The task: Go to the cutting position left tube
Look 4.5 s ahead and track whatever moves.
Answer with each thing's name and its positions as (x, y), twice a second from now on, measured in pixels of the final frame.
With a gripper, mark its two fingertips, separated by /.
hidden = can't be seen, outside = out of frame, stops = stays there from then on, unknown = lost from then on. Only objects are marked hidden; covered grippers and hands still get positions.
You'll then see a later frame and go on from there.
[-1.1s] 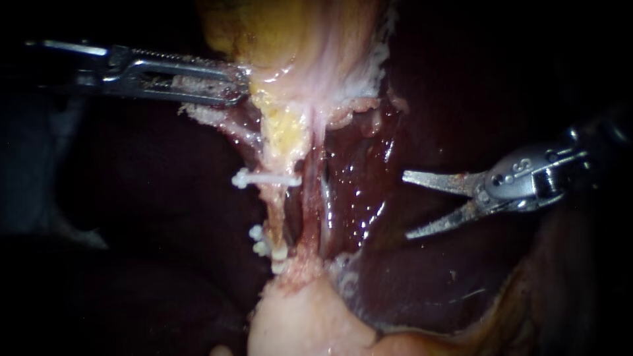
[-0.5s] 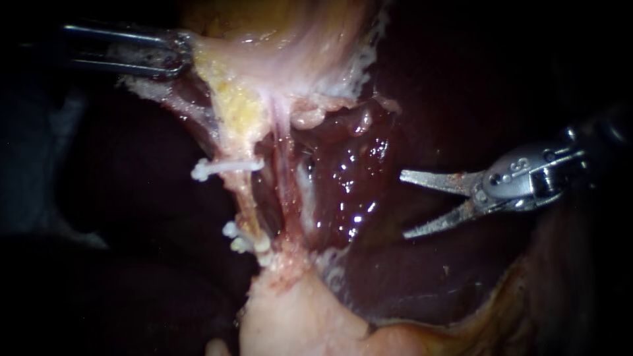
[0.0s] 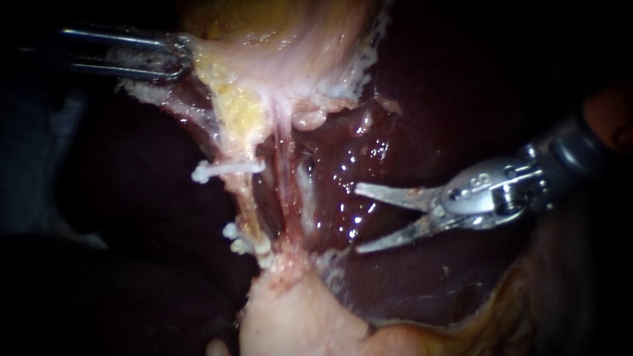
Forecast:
pale tube with white clips: (242, 194) (245, 196) (245, 196) (245, 196) (245, 196) (245, 197) (245, 198) (241, 205) (236, 212) (232, 218)
thin red tube: (287, 182) (290, 184) (290, 184) (290, 184) (290, 184) (290, 185) (291, 186) (290, 190) (289, 196) (288, 201)
left gripper: (193, 41)/(187, 73) (197, 44)/(191, 76) (197, 45)/(191, 76) (198, 45)/(192, 76) (199, 45)/(193, 76) (199, 46)/(193, 77) (200, 46)/(194, 77) (200, 49)/(194, 79) (201, 52)/(195, 82) (202, 54)/(196, 84)
right gripper: (355, 188)/(356, 249) (291, 194)/(290, 252) (280, 186)/(279, 242) (270, 178)/(268, 231) (259, 180)/(263, 232) (232, 186)/(235, 239) (204, 193)/(206, 245) (189, 203)/(191, 257) (176, 214)/(179, 270) (166, 223)/(169, 280)

